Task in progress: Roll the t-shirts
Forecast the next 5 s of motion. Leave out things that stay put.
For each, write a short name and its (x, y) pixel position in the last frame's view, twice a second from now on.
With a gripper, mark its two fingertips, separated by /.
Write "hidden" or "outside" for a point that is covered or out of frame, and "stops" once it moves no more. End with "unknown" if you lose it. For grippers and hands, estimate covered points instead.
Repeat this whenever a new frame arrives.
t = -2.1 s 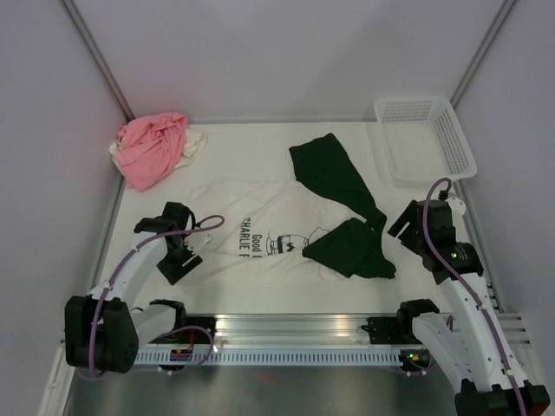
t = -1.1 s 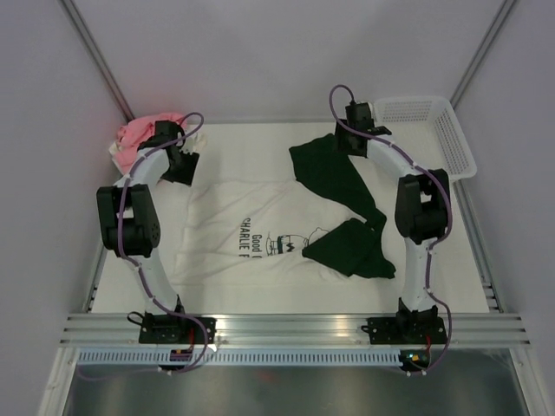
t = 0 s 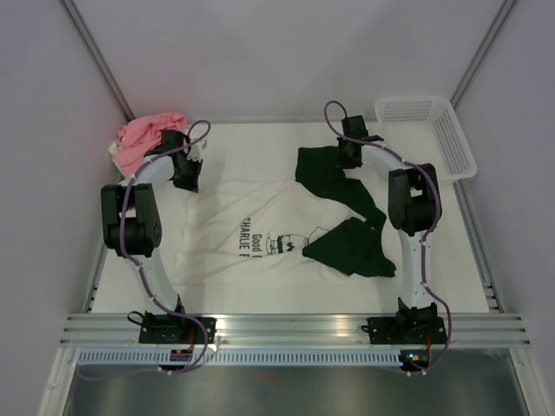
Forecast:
white t-shirt with green sleeves: (284, 230) (283, 234) (281, 243) (281, 247) (280, 249) (280, 250) (279, 250) (279, 250) (279, 248) stops
robot's left gripper: (198, 190)/(198, 190) (193, 195)/(193, 195) (189, 212)/(189, 212) (183, 221)/(183, 221) (182, 235)/(182, 235) (178, 231)/(178, 231) (179, 233)/(179, 233) (162, 230)/(181, 238) (179, 226)/(191, 232) (176, 228)/(189, 233) (170, 217)/(186, 223)
robot's right gripper: (342, 166)/(342, 166) (355, 174)/(355, 174) (365, 200)/(365, 200) (368, 220)/(368, 220) (365, 244)/(365, 244) (367, 244)/(367, 244) (365, 248)/(366, 248) (365, 225)/(381, 229) (356, 217)/(356, 217) (363, 215)/(363, 215) (366, 206)/(366, 206)

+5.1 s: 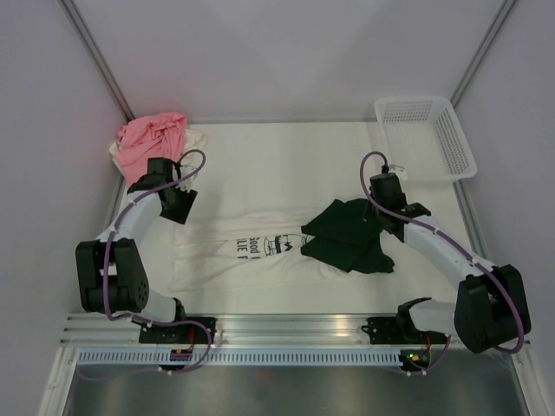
white t-shirt with green sleeves: (279, 245) (276, 242) (264, 226) (257, 218) (259, 217) (275, 212) (277, 217) stops
robot's left gripper: (169, 214)/(185, 220) (167, 212)/(184, 218) (162, 215)/(179, 221) (161, 236)/(178, 242) (170, 240)/(183, 248) (219, 255)/(225, 270) (220, 249)/(229, 273) (202, 227)/(218, 241) (204, 228)/(220, 240) (206, 220)/(221, 231) (207, 214)/(223, 225)
robot's right gripper: (369, 214)/(370, 214) (363, 238)/(363, 238) (332, 168)/(332, 168) (339, 174)/(347, 176) (342, 170)/(343, 170) (326, 142)/(331, 145) (334, 166)/(344, 169) (319, 228)/(329, 228) (312, 229)/(312, 229) (340, 212)/(340, 212) (309, 217)/(314, 218)

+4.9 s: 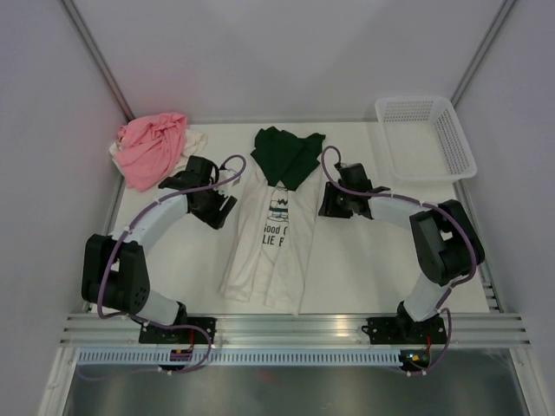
white t-shirt with green sleeves: (278, 217) (282, 215) (308, 209) (315, 207) (315, 207) (315, 207) (315, 207) (313, 210) stops
robot's left gripper: (207, 214)/(223, 225) (206, 215)/(222, 226) (200, 192)/(219, 202) (231, 135)/(249, 140) (246, 146)/(265, 149) (257, 153)/(272, 154) (263, 154)/(267, 154) (263, 154)/(263, 154) (261, 152)/(261, 152) (254, 151)/(267, 152) (248, 142)/(266, 145)
robot's right gripper: (319, 214)/(329, 215) (313, 215)/(313, 215) (340, 191)/(346, 193) (319, 208)/(327, 206) (287, 278)/(291, 273) (297, 285)/(302, 280) (299, 286)/(303, 282) (301, 291)/(301, 291) (298, 300)/(298, 300) (292, 287)/(301, 277) (291, 181)/(298, 181)

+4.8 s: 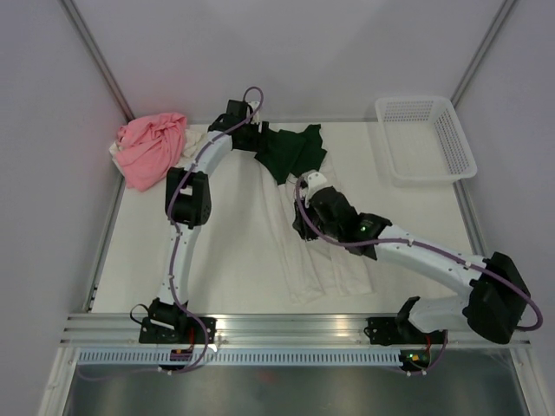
white t-shirt with green sleeves: (310, 213) (310, 213) (311, 213) (311, 213) (312, 212) (312, 212) (312, 212) (312, 213) (304, 216) (294, 223) (289, 227)
robot's left gripper: (251, 148)/(268, 150) (243, 148)/(261, 152) (241, 171)/(258, 175) (241, 171)/(257, 175) (241, 171)/(258, 176) (251, 194)/(263, 202) (275, 242)/(281, 260) (288, 256)/(291, 276) (276, 264)/(275, 285) (248, 274)/(242, 295) (239, 267)/(233, 289)
robot's right gripper: (294, 225)/(301, 221) (283, 169)/(292, 169) (282, 183)/(289, 183) (286, 181)/(286, 181) (294, 172)/(294, 172) (296, 180)/(304, 181) (330, 190)/(336, 191) (353, 223)/(356, 223) (339, 236)/(341, 236) (329, 256)/(331, 256) (336, 224)/(348, 221)

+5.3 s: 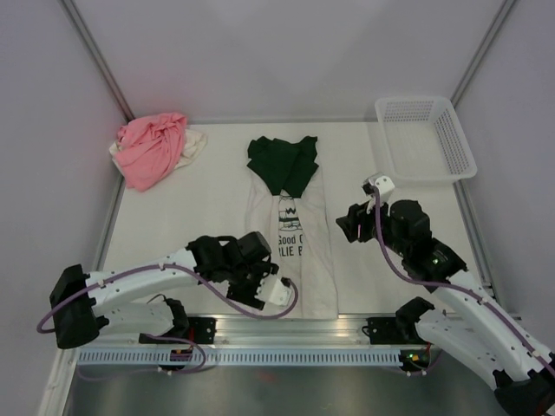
white t-shirt with green sleeves: (289, 227) (289, 227) (288, 228) (287, 230) (287, 229) (285, 224) (283, 217) stops
robot's left gripper: (259, 278)/(250, 299) (263, 294)/(252, 313) (263, 304)/(251, 320) (262, 313)/(257, 318) (262, 303)/(262, 303) (258, 291)/(258, 291) (250, 280)/(250, 280) (248, 292)/(248, 292) (258, 271)/(258, 271) stops
robot's right gripper: (336, 220)/(350, 212) (337, 271)/(338, 255) (341, 311)/(334, 300) (336, 316)/(334, 314) (330, 308)/(330, 308) (323, 291)/(323, 291) (322, 278)/(322, 278) (318, 279)/(318, 279) (314, 264)/(314, 264) stops

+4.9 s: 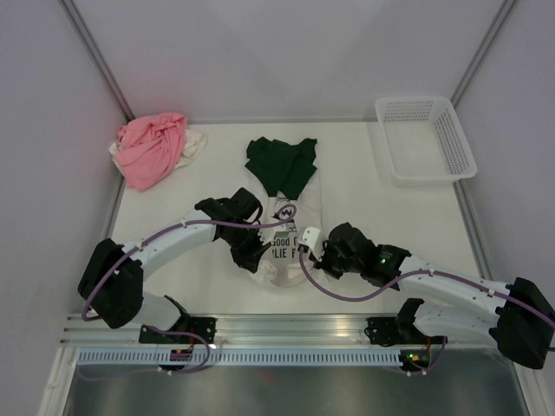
robot's left gripper: (256, 271)/(256, 271) (256, 270)/(256, 270) (250, 278)/(250, 278) (261, 272)/(261, 272) (262, 255)/(262, 255) (250, 232)/(259, 237) (248, 260)/(254, 267) (251, 261)/(257, 267) (252, 271)/(253, 272) (249, 269)/(251, 271) (249, 267)/(254, 270)
robot's right gripper: (316, 264)/(316, 264) (317, 267)/(317, 267) (319, 280)/(319, 280) (315, 275)/(315, 275) (319, 251)/(319, 251) (321, 242)/(325, 237) (327, 246)/(330, 245) (323, 262)/(327, 262) (324, 269)/(325, 269) stops

